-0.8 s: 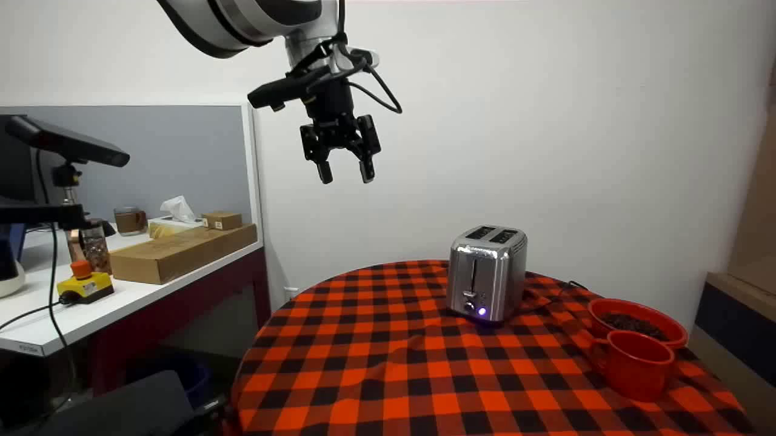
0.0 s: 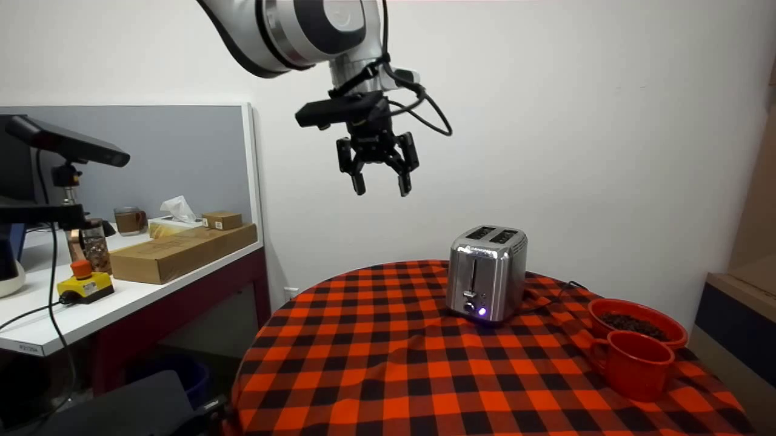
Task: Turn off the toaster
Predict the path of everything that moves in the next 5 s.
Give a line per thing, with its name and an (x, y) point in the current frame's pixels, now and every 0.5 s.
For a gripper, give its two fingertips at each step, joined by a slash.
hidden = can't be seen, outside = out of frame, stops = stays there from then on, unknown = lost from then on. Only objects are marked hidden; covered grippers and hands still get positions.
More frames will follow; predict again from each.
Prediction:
gripper: (404, 195)/(364, 194) (465, 244)/(422, 240) (495, 281)/(453, 274) (506, 298)/(465, 290) (509, 311)/(468, 302) (521, 320)/(478, 313) (514, 317)/(472, 311) (516, 325)/(475, 318) (520, 323)/(480, 314) stops

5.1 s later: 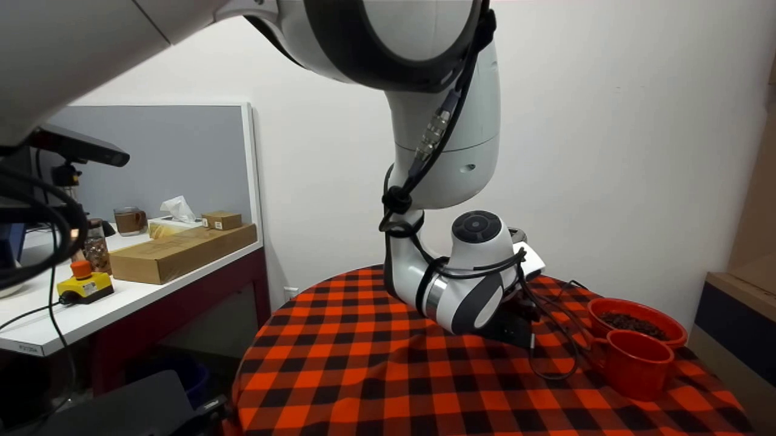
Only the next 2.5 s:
gripper: (523, 321)/(484, 312) (514, 319)/(475, 310) (484, 309)/(448, 293) (445, 312)/(412, 286) (431, 283)/(395, 258) (427, 265)/(388, 246)

